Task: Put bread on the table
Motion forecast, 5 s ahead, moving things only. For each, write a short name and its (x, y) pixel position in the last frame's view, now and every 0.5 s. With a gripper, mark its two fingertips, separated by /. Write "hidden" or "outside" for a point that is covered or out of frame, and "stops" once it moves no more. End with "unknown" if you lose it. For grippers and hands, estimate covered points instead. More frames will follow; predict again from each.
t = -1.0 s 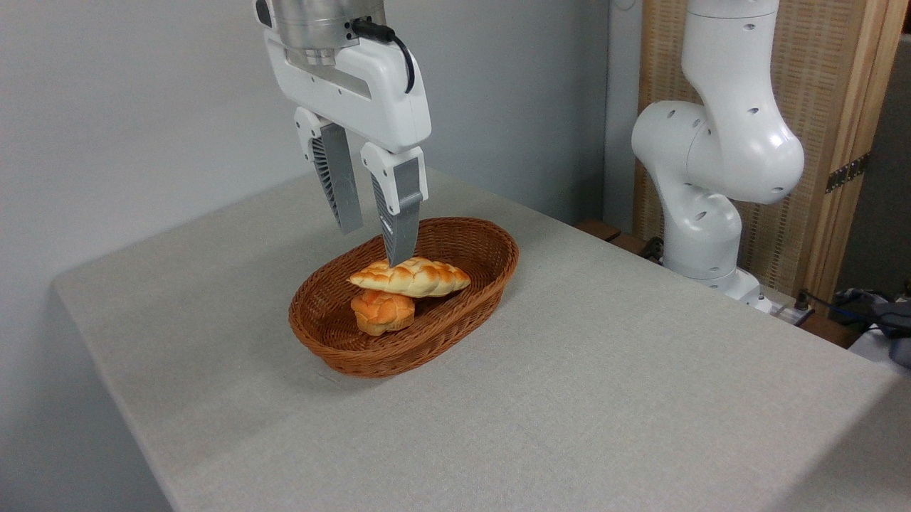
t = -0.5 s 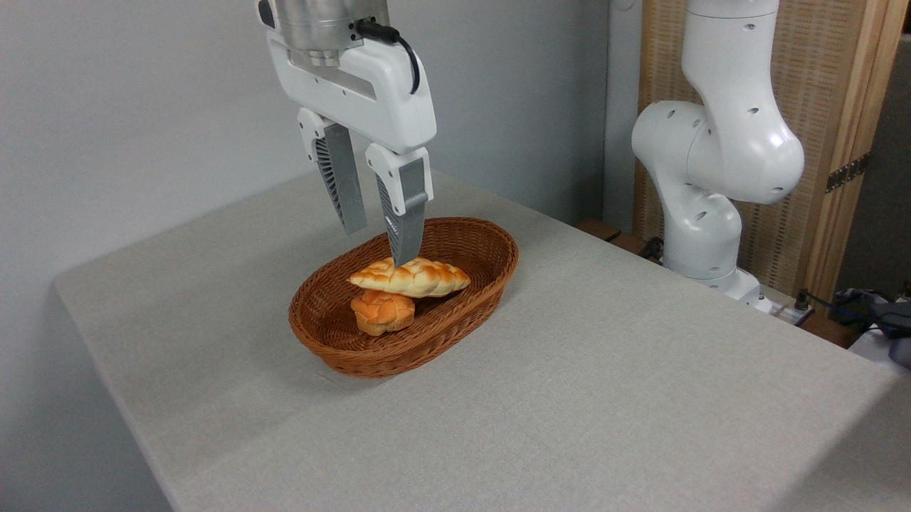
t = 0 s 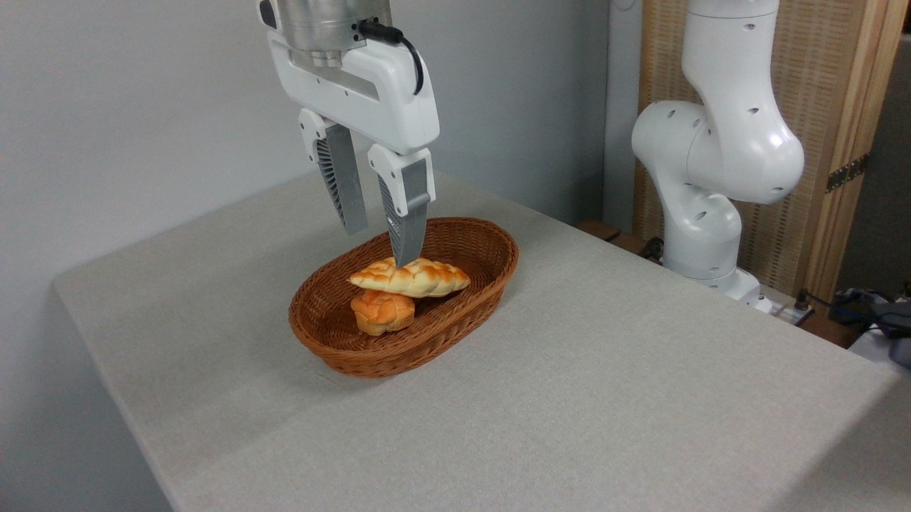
long braided bread: (410, 277) (410, 277) (410, 277) (411, 278) (412, 279) (413, 280) (413, 280) (397, 269) (373, 346) (369, 411) (367, 419)
robot gripper: (357, 230)/(407, 265) (347, 228)/(391, 263) (371, 230)/(401, 263) (402, 246)/(427, 277) (404, 259)/(428, 292) (406, 267)/(428, 300) (408, 273)/(424, 294) (393, 260)/(408, 283) (366, 338)/(397, 364) (362, 402)/(384, 428) (355, 403)/(383, 436)

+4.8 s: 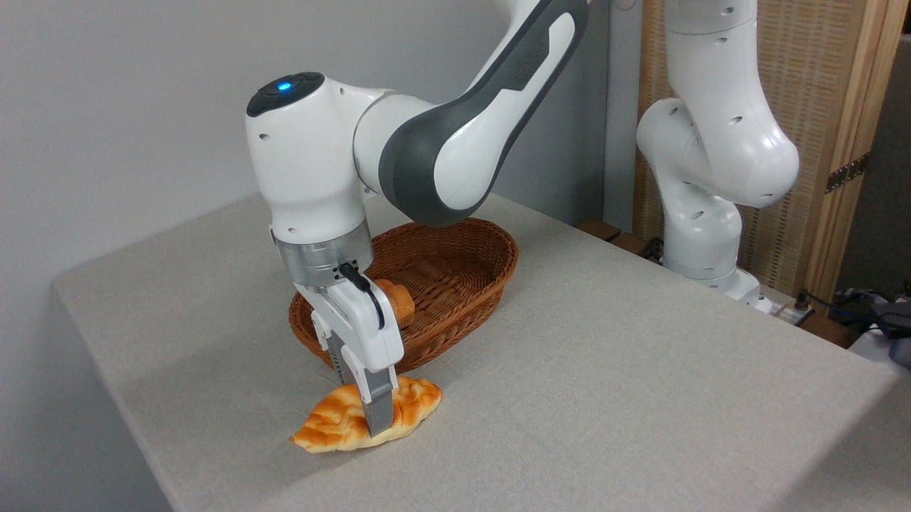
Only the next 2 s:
robot gripper: (357, 407)/(380, 432) (352, 398)/(389, 441) (333, 344)/(384, 384) (335, 252)/(384, 284) (336, 232)/(385, 261)

